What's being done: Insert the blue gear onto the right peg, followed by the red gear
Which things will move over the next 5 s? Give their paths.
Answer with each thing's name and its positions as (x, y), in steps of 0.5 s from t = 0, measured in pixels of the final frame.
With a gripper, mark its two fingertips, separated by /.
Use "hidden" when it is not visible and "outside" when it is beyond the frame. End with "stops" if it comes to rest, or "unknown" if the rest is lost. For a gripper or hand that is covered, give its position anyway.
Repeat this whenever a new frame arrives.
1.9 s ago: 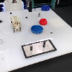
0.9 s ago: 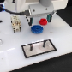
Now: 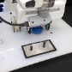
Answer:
blue gear: (37, 29) (38, 29) (40, 29) (42, 27) (46, 28) (48, 31) (49, 38) (48, 41) (47, 41) (47, 40) (46, 41)
robot gripper: (30, 33)/(47, 30) (32, 33)/(46, 30) (34, 32)/(46, 30) (36, 31)/(49, 28) (39, 32)/(52, 29) (41, 36)/(56, 32) (42, 42)/(57, 39) (41, 46)/(56, 42) (40, 45)/(55, 42) (40, 44)/(55, 41) (39, 45)/(54, 42)

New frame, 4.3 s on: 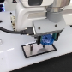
blue gear: (47, 39) (46, 40) (46, 41) (46, 41) (47, 40) (45, 43) (45, 44) (44, 45) (44, 46) stops
robot gripper: (40, 44)/(55, 41) (39, 45)/(54, 41) (39, 45)/(54, 42) (39, 45)/(54, 42) (40, 45)/(55, 41) (38, 47)/(53, 43) (38, 47)/(55, 43) (37, 47)/(57, 43) (37, 42)/(58, 38) (37, 32)/(57, 28) (35, 25)/(53, 22)

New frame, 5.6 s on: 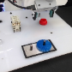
red gear: (43, 22) (43, 22) (43, 22) (43, 22) (44, 21) (47, 18) (49, 13) (52, 12) (56, 15) (59, 20) (56, 28)
robot gripper: (35, 20)/(51, 17) (36, 22)/(51, 20) (37, 24)/(51, 21) (37, 25)/(50, 22) (40, 24)/(49, 22) (43, 21)/(50, 19) (45, 15)/(53, 14) (47, 15)/(57, 13) (50, 18)/(61, 16) (53, 23)/(64, 21) (51, 32)/(62, 29)

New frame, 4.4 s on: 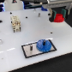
red gear: (59, 18) (57, 26) (54, 34) (50, 38) (47, 40) (47, 39) (48, 37) (47, 39) (47, 39) (46, 39) (45, 41)
robot gripper: (53, 22)/(64, 20) (51, 30)/(62, 28) (48, 38)/(60, 35) (44, 41)/(55, 39) (42, 44)/(53, 41) (42, 43)/(53, 41) (42, 41)/(54, 38) (42, 43)/(53, 40) (41, 43)/(52, 41) (40, 43)/(52, 40) (40, 45)/(51, 42)

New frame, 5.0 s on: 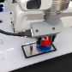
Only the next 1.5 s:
red gear: (45, 41) (47, 40) (47, 39) (46, 43)
robot gripper: (40, 45)/(51, 42) (41, 43)/(52, 41) (41, 43)/(53, 41) (40, 46)/(51, 44)

